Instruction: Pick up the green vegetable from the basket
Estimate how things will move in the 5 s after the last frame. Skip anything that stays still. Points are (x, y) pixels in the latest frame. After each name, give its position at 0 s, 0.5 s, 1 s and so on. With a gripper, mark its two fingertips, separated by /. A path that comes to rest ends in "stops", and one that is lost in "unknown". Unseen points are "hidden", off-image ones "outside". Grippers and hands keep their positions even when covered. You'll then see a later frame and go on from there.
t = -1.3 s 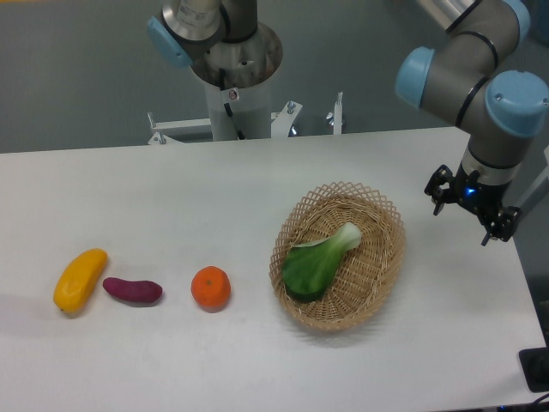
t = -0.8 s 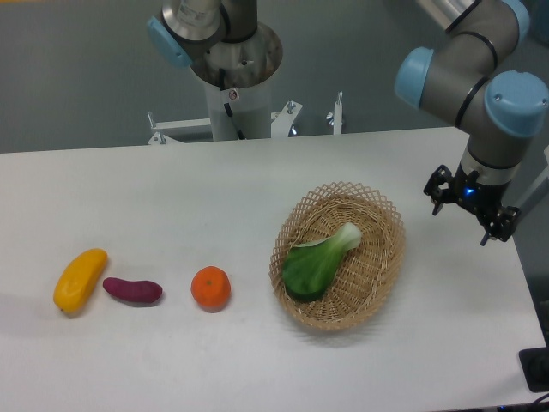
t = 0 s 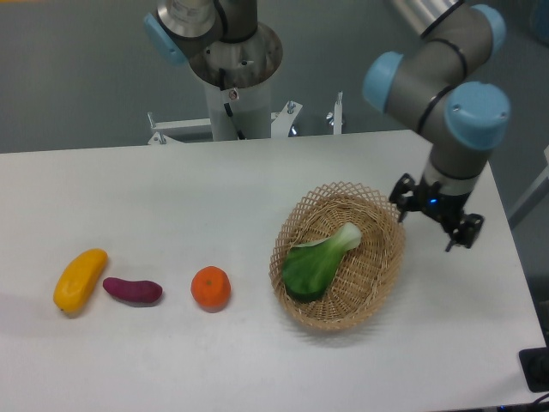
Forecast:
green bok choy: (317, 264) (317, 264) (317, 264) (319, 264) (328, 264) (338, 264) (369, 264) (416, 263) (437, 262) (442, 261) (445, 261)
gripper: (447, 245)/(403, 219) (390, 251)/(351, 225) (360, 253)/(324, 225) (354, 255)/(320, 228) (346, 246)/(336, 238) (352, 238)/(352, 238) (382, 237)/(381, 236) (436, 233)/(435, 233) (453, 233)/(453, 232) stops

